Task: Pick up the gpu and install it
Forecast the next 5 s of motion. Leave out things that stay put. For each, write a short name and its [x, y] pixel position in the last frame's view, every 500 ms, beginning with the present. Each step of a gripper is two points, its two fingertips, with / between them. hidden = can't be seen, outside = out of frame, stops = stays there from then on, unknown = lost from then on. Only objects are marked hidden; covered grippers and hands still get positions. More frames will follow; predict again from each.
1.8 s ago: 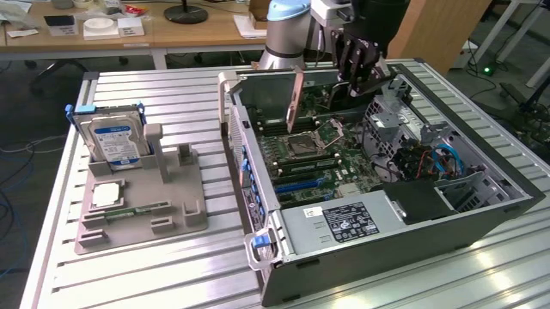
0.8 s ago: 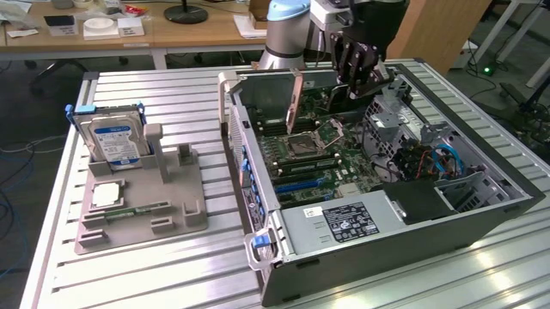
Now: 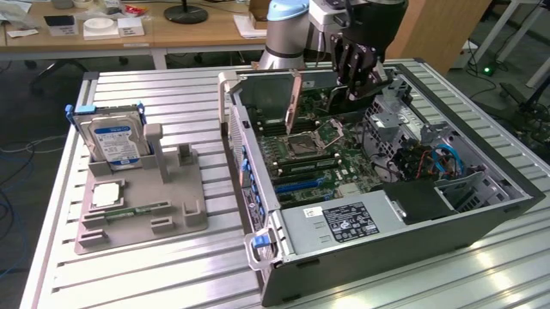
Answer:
graphics card with metal bracket: [330, 100] [329, 103] [328, 105] [327, 108] [327, 110] [326, 112] [325, 114] [325, 117] [324, 119] [323, 122] [323, 125]
gripper: [341, 101]/[346, 108] [340, 103]/[345, 110] [340, 106]/[344, 112] [339, 108]/[344, 114] [338, 110]/[343, 116] [338, 111]/[342, 118] [337, 113]/[342, 120] [337, 116]/[341, 122] [336, 118]/[340, 124] [335, 120]/[339, 127] [334, 122]/[339, 129]

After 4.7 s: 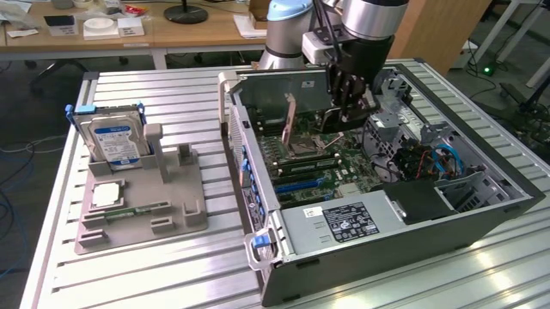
graphics card with metal bracket: [323, 123] [322, 126] [321, 129] [321, 132] [320, 136] [318, 138] [316, 141] [315, 143] [313, 145] [311, 149] [309, 153]
gripper: [335, 121]/[339, 127] [334, 123]/[338, 130] [333, 127]/[338, 133] [334, 132]/[338, 139] [332, 135]/[336, 141] [327, 137]/[331, 144] [325, 139]/[329, 146] [326, 142]/[330, 148] [326, 145]/[330, 152] [325, 149]/[329, 156] [322, 151]/[325, 158]

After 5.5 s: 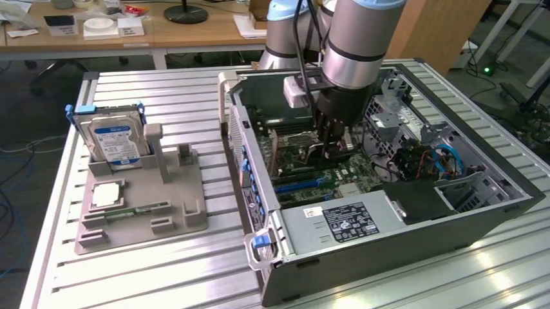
graphics card with metal bracket: [308, 156] [305, 159] [303, 161] [302, 163] [300, 165] [299, 166] [298, 168] [297, 169] stops
gripper: [320, 155]/[324, 162] [318, 157]/[321, 165] [317, 160]/[321, 168] [316, 162]/[320, 169] [314, 164]/[317, 171] [313, 166]/[316, 173] [310, 167]/[313, 174] [309, 168]/[312, 175] [308, 169]/[311, 176] stops

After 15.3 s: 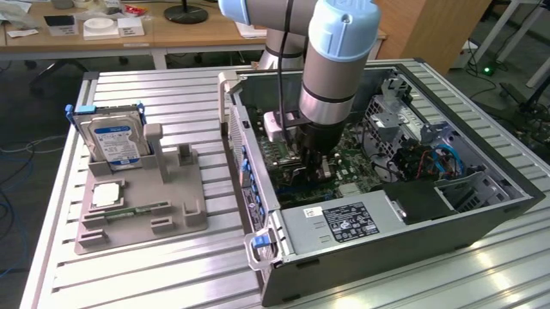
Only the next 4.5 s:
gripper: [304, 177]/[307, 184] [304, 177]/[307, 184] [304, 177]/[306, 184] [303, 176]/[306, 184] [303, 174]/[307, 184] [304, 172]/[308, 182] [305, 169]/[309, 179] [306, 165]/[310, 176] [307, 161]/[312, 171] [309, 156]/[313, 167]

